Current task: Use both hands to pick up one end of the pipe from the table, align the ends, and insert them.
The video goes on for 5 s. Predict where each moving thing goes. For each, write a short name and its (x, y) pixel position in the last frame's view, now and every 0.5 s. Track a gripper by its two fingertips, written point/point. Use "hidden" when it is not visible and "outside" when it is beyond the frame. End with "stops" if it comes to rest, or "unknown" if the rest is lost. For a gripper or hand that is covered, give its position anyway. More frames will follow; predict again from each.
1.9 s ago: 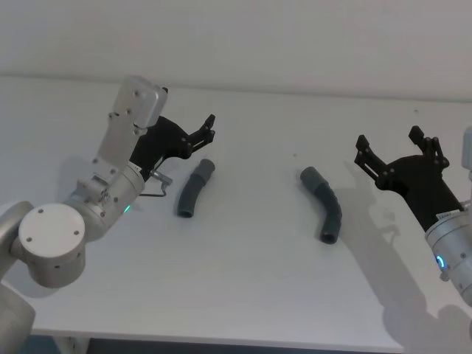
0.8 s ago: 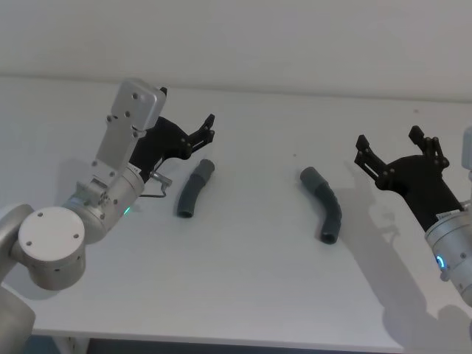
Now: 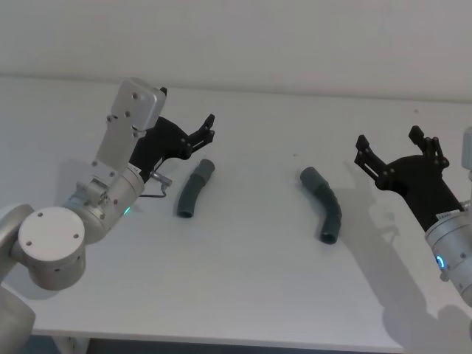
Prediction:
robot's left gripper: (166, 91)/(212, 118) (166, 91)/(211, 118) (159, 101)/(203, 131) (158, 126)/(201, 157) (162, 148)/(203, 176) (165, 162)/(205, 188) (168, 166)/(208, 191) (173, 170)/(212, 193) (178, 171)/(216, 194) (186, 175)/(211, 190) (192, 179)/(204, 186)
robot's right gripper: (360, 138)/(412, 127) (356, 138)/(408, 127) (327, 156)/(375, 141) (311, 170)/(357, 153) (307, 175)/(352, 157) stops

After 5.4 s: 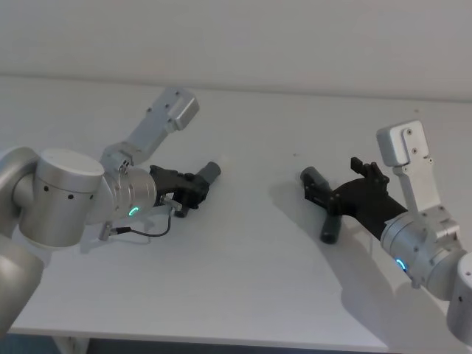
grey hose with white connector: (198, 185) (198, 185) (198, 185) (198, 185) (198, 185) (198, 185) (198, 185) (198, 184) (197, 169) (194, 158) (191, 158)
grey hose with wide socket: (326, 202) (326, 202) (326, 202) (326, 202) (326, 202) (324, 204) (322, 206) (321, 203) (316, 183) (308, 172) (299, 175)
robot's left gripper: (192, 179)/(204, 186) (192, 179)/(204, 186) (192, 179)/(204, 186) (192, 179)/(204, 186) (192, 179)/(204, 186) (192, 179)/(204, 186) (192, 179)/(204, 186) (192, 179)/(204, 186) (190, 165)/(202, 173) (189, 139)/(200, 149) (188, 136)/(197, 149)
robot's right gripper: (306, 177)/(351, 159) (303, 198)/(346, 175) (301, 205)/(344, 184) (301, 205)/(344, 190) (301, 208)/(343, 195) (306, 207)/(337, 198) (316, 205)/(329, 201) (319, 204)/(326, 202) (314, 184)/(322, 182) (301, 164)/(309, 160) (287, 172)/(293, 167)

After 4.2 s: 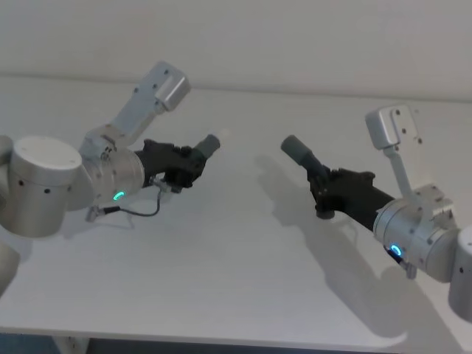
grey hose with white connector: (196, 159) (193, 158) (189, 158) (184, 160) (184, 159) (187, 159) (189, 161) (194, 163) (198, 167) (198, 172) (198, 174)
grey hose with wide socket: (313, 171) (304, 173) (295, 176) (290, 179) (290, 184) (289, 184) (288, 180) stops
robot's left gripper: (191, 152)/(202, 160) (189, 136)/(199, 147) (187, 141)/(195, 155) (182, 151)/(188, 166) (181, 150)/(187, 165) (184, 150)/(190, 166) (185, 153)/(191, 169) (191, 155)/(197, 170) (196, 159)/(203, 175) (197, 165)/(203, 181) (198, 167)/(203, 183)
robot's right gripper: (310, 171)/(318, 168) (294, 165)/(301, 161) (285, 176)/(290, 170) (285, 180)/(291, 174) (284, 187)/(290, 181) (284, 187)/(289, 180) (284, 183)/(289, 177) (283, 179)/(288, 173) (281, 179)/(287, 173) (280, 179)/(285, 173) (278, 182)/(283, 175)

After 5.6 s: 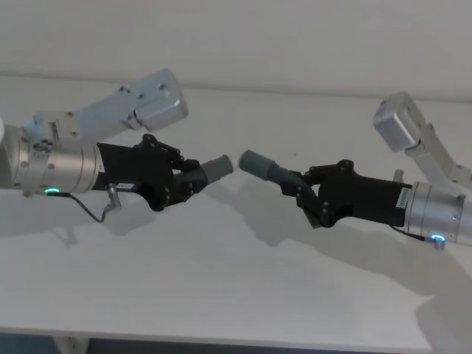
grey hose with white connector: (198, 176) (191, 174) (183, 167) (180, 170) (175, 177) (174, 181) (178, 184) (178, 183) (177, 181) (179, 180) (182, 185)
grey hose with wide socket: (288, 181) (288, 183) (288, 187) (284, 190) (285, 192) (287, 192) stops
robot's left gripper: (197, 168)/(202, 185) (189, 166)/(194, 183) (180, 158)/(185, 175) (179, 159)/(183, 177) (172, 168)/(174, 186) (173, 170)/(175, 189) (177, 175)/(178, 194) (180, 180)/(181, 199) (178, 174)/(180, 192) (177, 170)/(179, 188) (181, 176)/(183, 195)
robot's right gripper: (281, 184)/(285, 177) (284, 186)/(288, 179) (283, 191)/(287, 183) (280, 195)/(283, 187) (280, 197)/(283, 189) (282, 198)/(284, 190) (282, 197)/(285, 189) stops

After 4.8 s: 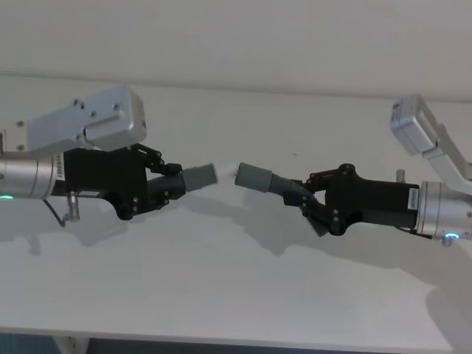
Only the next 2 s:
grey hose with white connector: (182, 182) (182, 189) (184, 193) (186, 196) (187, 198)
robot's left gripper: (180, 173)/(182, 191) (180, 180)/(182, 198) (178, 184)/(180, 203) (184, 188)/(185, 207) (187, 189)/(188, 208)

